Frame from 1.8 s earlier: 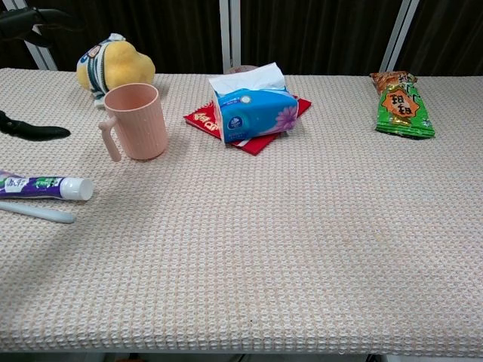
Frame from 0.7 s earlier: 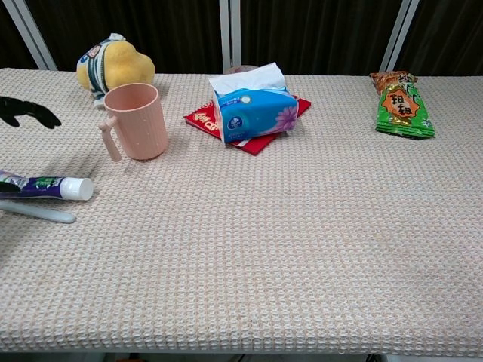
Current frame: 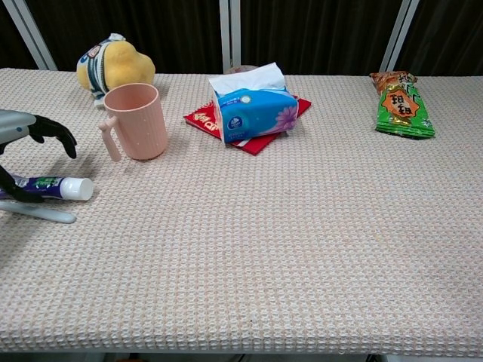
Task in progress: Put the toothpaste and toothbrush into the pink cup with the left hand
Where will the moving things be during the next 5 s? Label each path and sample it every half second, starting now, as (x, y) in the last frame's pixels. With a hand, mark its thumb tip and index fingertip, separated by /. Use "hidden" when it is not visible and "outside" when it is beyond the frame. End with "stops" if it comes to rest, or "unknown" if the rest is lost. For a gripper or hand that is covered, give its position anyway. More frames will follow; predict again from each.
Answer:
purple toothpaste tube: (39, 187) (42, 186) (41, 185) (28, 163) (10, 117) (31, 47) (85, 23) (121, 35) (125, 57) (130, 84) (131, 91)
left robot hand: (43, 200)/(74, 157) (60, 198)/(80, 170) (60, 195)/(72, 173) (45, 168)/(51, 140) (19, 115)/(17, 87) outside outside (121, 8)/(114, 3) (128, 35)/(117, 18) (135, 73)/(121, 44) (136, 83)/(120, 49)

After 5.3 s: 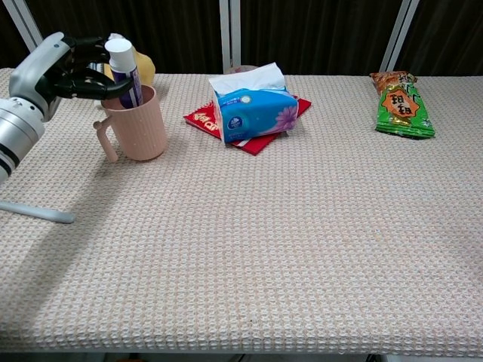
purple toothpaste tube: (129, 89) (130, 90) (134, 100) (119, 102) stops
light blue toothbrush: (23, 210) (23, 210) (23, 210) (23, 210) (23, 210) (23, 210) (23, 210) (23, 210) (22, 210) (20, 211) (12, 185)
left robot hand: (132, 81)/(116, 47) (134, 84)/(119, 45) (130, 83)/(131, 56) (119, 67)/(122, 39) (101, 47)/(103, 13) outside (12, 212)/(37, 184) (27, 220)/(44, 200) (30, 220)/(41, 204) (31, 217)/(35, 207) (19, 192)/(26, 178)

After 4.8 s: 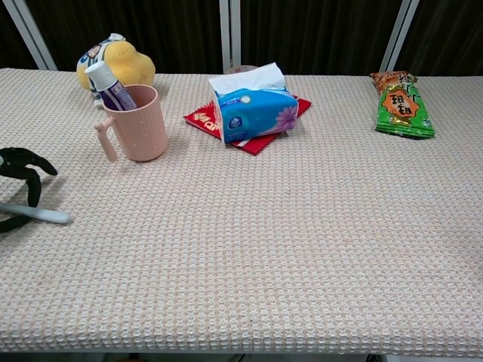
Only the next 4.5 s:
light blue toothbrush: (19, 210) (4, 156) hidden hidden (89, 3) (119, 21) (134, 37) (133, 47) (143, 72) (143, 94)
left robot hand: (29, 216)/(33, 206) (6, 163)/(18, 146) outside outside outside (138, 2)/(134, 0) (139, 13)/(134, 8) (137, 25)/(131, 18) (137, 30)/(134, 20) (108, 15)/(109, 9)

